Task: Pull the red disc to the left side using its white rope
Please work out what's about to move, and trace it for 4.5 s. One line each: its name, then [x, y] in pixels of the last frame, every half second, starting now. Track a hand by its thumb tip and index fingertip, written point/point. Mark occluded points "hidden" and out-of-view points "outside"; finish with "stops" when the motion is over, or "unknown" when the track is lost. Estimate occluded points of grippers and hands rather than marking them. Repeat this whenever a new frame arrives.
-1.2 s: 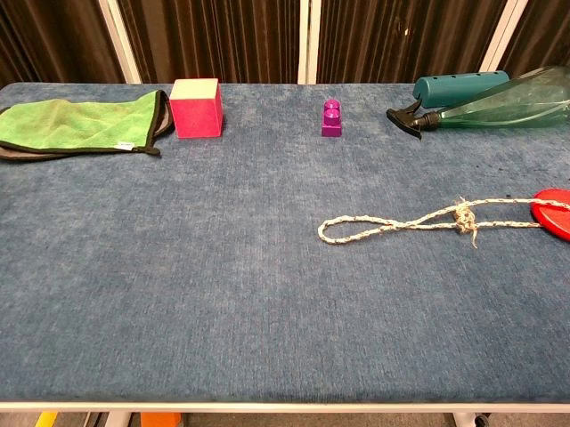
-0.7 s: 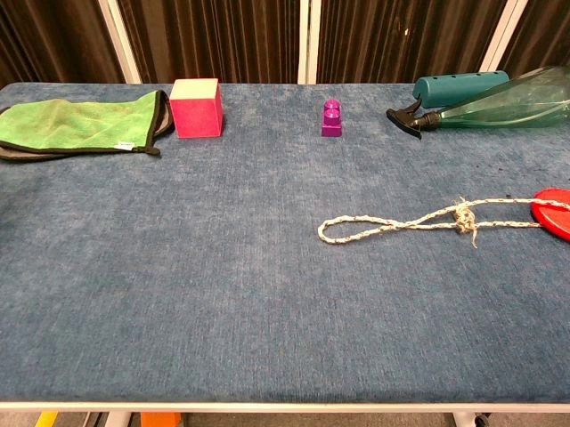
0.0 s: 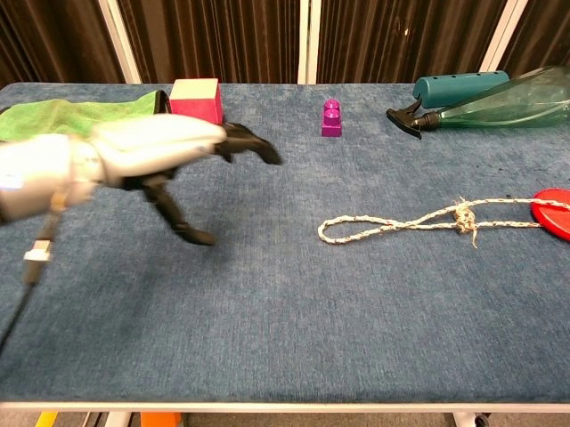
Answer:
red disc: [568, 215] [568, 215] [568, 215] [557, 217] [501, 221] [434, 221] [244, 212] [92, 204] [65, 204] [65, 204]
white knotted rope: [445, 221] [445, 221] [445, 221] [428, 223] [379, 224] [309, 202] [140, 185] [35, 190] [31, 190] [36, 184]
white and black robot hand: [215, 240]/[281, 163] [276, 268]/[338, 200] [289, 281]/[350, 219] [271, 278]/[333, 218] [250, 265]/[307, 213] [201, 210]/[226, 168] outside outside outside outside

